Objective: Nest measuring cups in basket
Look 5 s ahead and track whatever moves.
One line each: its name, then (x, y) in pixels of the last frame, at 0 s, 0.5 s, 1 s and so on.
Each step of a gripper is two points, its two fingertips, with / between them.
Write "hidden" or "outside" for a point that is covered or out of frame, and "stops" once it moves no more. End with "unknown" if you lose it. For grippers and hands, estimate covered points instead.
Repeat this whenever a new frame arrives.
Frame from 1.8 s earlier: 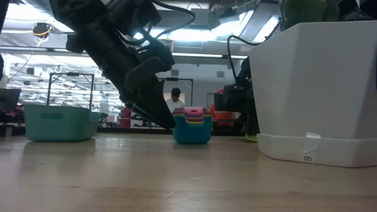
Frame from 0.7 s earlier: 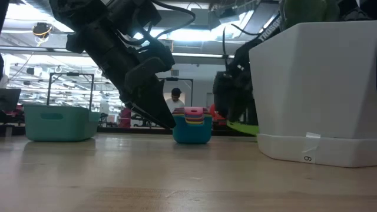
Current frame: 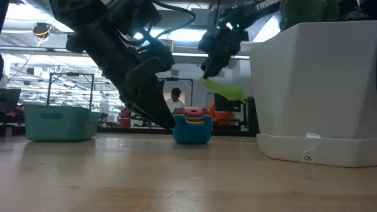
green measuring cup: (225, 91) (208, 67) (196, 58) (194, 59) (192, 60) (190, 61) (188, 62) (185, 64) (185, 64) (191, 59) (203, 33)
robot's left gripper: (171, 127)/(174, 126) (167, 102)/(166, 93) (185, 13)/outside (193, 15)/(194, 8) (163, 35)/(168, 37) (161, 42)/(167, 43) (164, 44)/(170, 44) (166, 43)/(169, 43) (170, 44)/(170, 44) (177, 43)/(177, 43) (182, 2)/(182, 2)
robot's right gripper: (206, 79)/(206, 79) (191, 51)/(191, 51) (178, 37)/(178, 37) (174, 39)/(174, 39) (175, 42)/(175, 42) (171, 38)/(171, 38) (169, 36)/(169, 36) (169, 37)/(169, 37) (170, 36)/(168, 37) (193, 15)/(189, 18) outside

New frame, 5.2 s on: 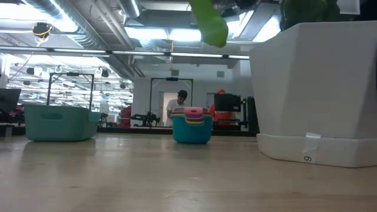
green measuring cup: (209, 18) (203, 44) (198, 70) (194, 91) (197, 95) (196, 101) (196, 99) (196, 99) (196, 99) (194, 103) (194, 101)
robot's left gripper: outside (197, 31)/(197, 31) (192, 59)/(192, 59) (189, 65)/(189, 67) (193, 75)/(193, 77) (195, 79)/(195, 86) (195, 75)/(194, 83) (192, 68)/(193, 76) (199, 57)/(201, 62) (205, 77)/(206, 81) (205, 60)/(207, 63)
robot's right gripper: outside (277, 20)/(270, 26) (281, 34)/(273, 39) stops

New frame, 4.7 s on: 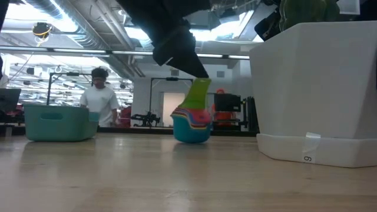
green measuring cup: (194, 102) (193, 100) (193, 100) (193, 100) (192, 100) (191, 100) (190, 100) (187, 91) (184, 87) (185, 88) (187, 89)
robot's left gripper: (206, 74)/(208, 77) (204, 57)/(206, 60) (202, 65)/(203, 70) (204, 68)/(205, 72) (201, 71)/(201, 75) (199, 84)/(200, 90) (197, 79)/(198, 81) (195, 69)/(195, 69) (192, 58)/(192, 58) (194, 65)/(194, 65) (194, 64)/(195, 66)

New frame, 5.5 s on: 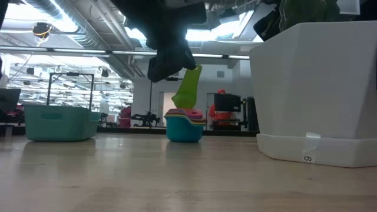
green measuring cup: (187, 90) (188, 105) (188, 114) stops
robot's left gripper: (196, 64)/(196, 66) (196, 61)/(196, 63) (200, 66)/(200, 67) (183, 34)/(184, 34) outside outside outside (162, 4)/outside (161, 6)/outside (160, 9)/outside (142, 30)/(155, 8)

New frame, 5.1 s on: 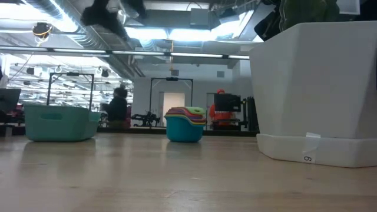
robot's left gripper: (132, 38)/(148, 18) (143, 76)/(163, 49) (153, 92)/(171, 65) (166, 122)/(185, 95) (175, 133)/(193, 106) (187, 132)/(205, 106) (205, 135)/(223, 108) (211, 135)/(229, 108) (211, 136)/(228, 108) (211, 134)/(226, 110) (211, 131)/(224, 112)

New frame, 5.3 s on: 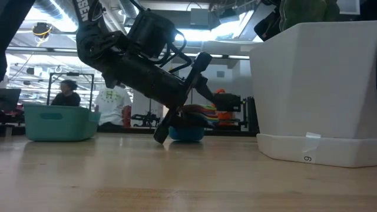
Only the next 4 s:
green measuring cup: (194, 111) (194, 110) (195, 107) (195, 88) (185, 34) hidden hidden (69, 37) (61, 63)
stack of colorful measuring cups: (190, 123) (191, 122) (192, 118) (191, 100) (183, 47) (148, 11) (104, 21) (67, 51) (63, 77)
robot's left gripper: (212, 130)/(223, 114) (214, 127)/(221, 116) (215, 125)/(220, 118) (216, 109)/(220, 102) (210, 46)/(213, 38) outside outside (64, 42)/(67, 31) (63, 70)/(64, 60)

